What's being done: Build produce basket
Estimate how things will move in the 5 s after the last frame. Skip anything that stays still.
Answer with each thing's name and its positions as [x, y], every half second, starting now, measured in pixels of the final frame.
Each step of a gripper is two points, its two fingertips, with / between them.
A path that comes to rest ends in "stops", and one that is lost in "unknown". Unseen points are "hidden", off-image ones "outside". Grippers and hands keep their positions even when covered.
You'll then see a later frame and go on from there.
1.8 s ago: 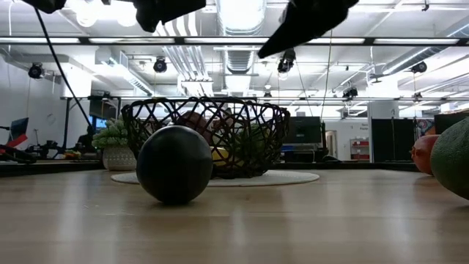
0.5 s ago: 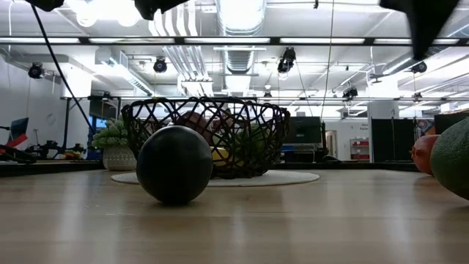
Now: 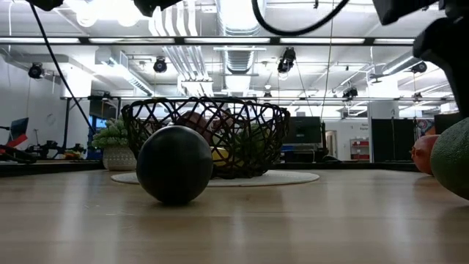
green avocado: [466, 158] [466, 158] [465, 158] [393, 94] [266, 59] [252, 103] [258, 129] stops
dark red fruit: [193, 130] [193, 130] [193, 130] [193, 130] [193, 130] [193, 130] [193, 130] [193, 130] [193, 130] [203, 134] [203, 134]
robot's left gripper: outside outside outside outside outside outside outside [167, 71]/[168, 63] [181, 111]/[181, 108] [186, 113]/[190, 113] [187, 111]/[189, 111]
robot's right gripper: outside outside outside [368, 65]/[382, 77] [251, 48]/[262, 51] [249, 96]/[257, 96] [248, 95]/[258, 96] [257, 61]/[263, 67] [271, 54]/[276, 65] [272, 61]/[277, 71] [272, 61]/[277, 71]

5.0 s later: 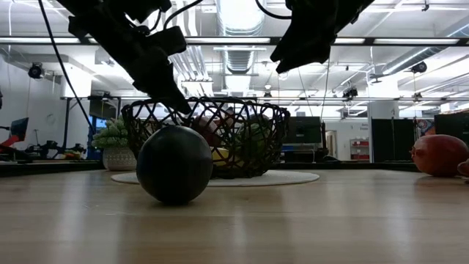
robot's left gripper: [187, 111]/[189, 111] [184, 115]/[188, 117] [192, 125]/[197, 130] [198, 110]/[204, 112] [187, 75]/[188, 70] [182, 108]/[182, 108] [190, 123]/[190, 123] [193, 128]/[193, 128] [207, 114]/[207, 114] [196, 115]/[196, 115] [213, 114]/[213, 114]
robot's right gripper: [272, 61]/[277, 71] [272, 62]/[277, 70] [274, 65]/[278, 73] [274, 66]/[278, 73] [245, 58]/[251, 64] [239, 93]/[239, 93] [253, 97]/[253, 97] [308, 105]/[308, 105] [297, 127]/[297, 127] [294, 128]/[294, 128] [290, 125]/[290, 125]

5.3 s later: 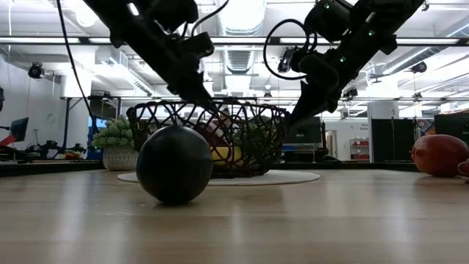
robot's left gripper: [217, 109]/[217, 109] [187, 117]/[187, 117] [205, 122]/[205, 122] [225, 122]/[225, 122] [220, 122]/[220, 122] [202, 81]/[202, 81] [181, 45]/[181, 45] [183, 35]/[183, 35] stops
robot's right gripper: [289, 124]/[289, 124] [289, 124]/[289, 124] [289, 124]/[289, 124] [288, 124]/[288, 124] [289, 124]/[289, 124] [298, 111]/[298, 111] [371, 109]/[371, 109] [424, 119]/[428, 117] [439, 134]/[435, 123] [458, 144]/[432, 136] [434, 144]/[417, 135]

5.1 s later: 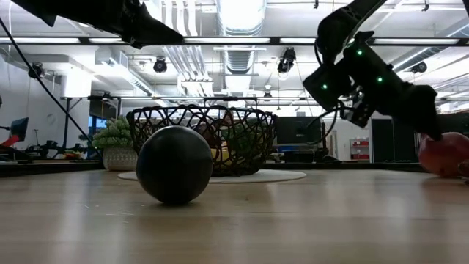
red pomegranate: [447, 155] [454, 155] [457, 155] [457, 155] [450, 155] [418, 154] [385, 155] [363, 155] [360, 155] [364, 155] [370, 155]
robot's left gripper: [181, 38]/[181, 38] [181, 38]/[181, 38] [182, 38]/[181, 38] [182, 36]/[182, 36] [176, 29]/[176, 29] [176, 30]/[176, 30] [177, 32]/[177, 32] stops
robot's right gripper: [441, 138]/[424, 131] [457, 156]/[440, 146] [418, 130]/[423, 122] [453, 122]/[456, 120] [458, 135]/[458, 135] [378, 125]/[378, 125] [375, 123]/[386, 116] [345, 144]/[363, 135] [337, 134]/[352, 130] [348, 142]/[367, 134] [352, 146]/[372, 139]

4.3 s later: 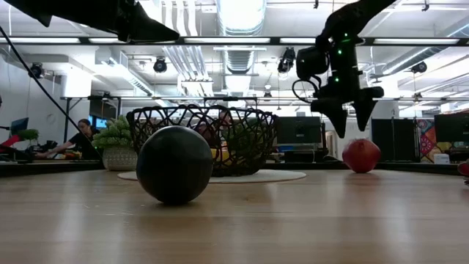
red pomegranate: [361, 155] [367, 155] [373, 155] [376, 155] [374, 155] [376, 155] [376, 155] [378, 155] [372, 150] [346, 131] [270, 70]
robot's left gripper: [178, 35]/[178, 35] [178, 35]/[178, 35] [177, 38]/[177, 38] [177, 39]/[177, 39] [177, 38]/[177, 38] [177, 38]/[177, 38] [177, 39]/[177, 39] [177, 39]/[177, 39] [177, 40]/[177, 40] [177, 39]/[177, 39] [180, 16]/[180, 16]
robot's right gripper: [343, 137]/[361, 130] [353, 146]/[372, 139] [350, 136]/[372, 130] [353, 129]/[375, 123] [370, 128]/[353, 124] [383, 132]/[357, 129] [390, 145]/[365, 143] [395, 157]/[367, 157] [388, 151]/[365, 151] [348, 129]/[346, 127] [270, 53]/[279, 63]

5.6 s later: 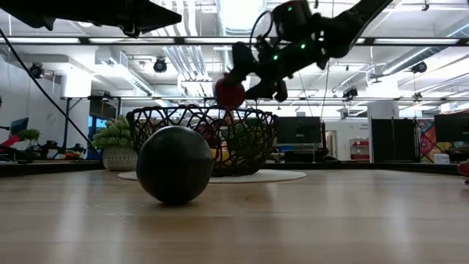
red pomegranate: [229, 93] [225, 116] [226, 121] [226, 122] stops
robot's left gripper: [179, 17]/[179, 17] [179, 18]/[179, 18] [179, 19]/[179, 19] [179, 18]/[179, 18] [179, 19]/[179, 19] [179, 18]/[179, 18] outside outside [213, 13]/[212, 12] [173, 37]/[172, 36] [187, 67]/[163, 34]
robot's right gripper: [225, 83]/[241, 94] [219, 109]/[237, 116] [221, 114]/[240, 120] [221, 114]/[240, 121] [220, 113]/[242, 122] [232, 85]/[253, 94] [259, 45]/[266, 57] [291, 40]/[285, 50] [314, 15]/[304, 27] [320, 13]/[309, 26] [320, 15]/[309, 28]

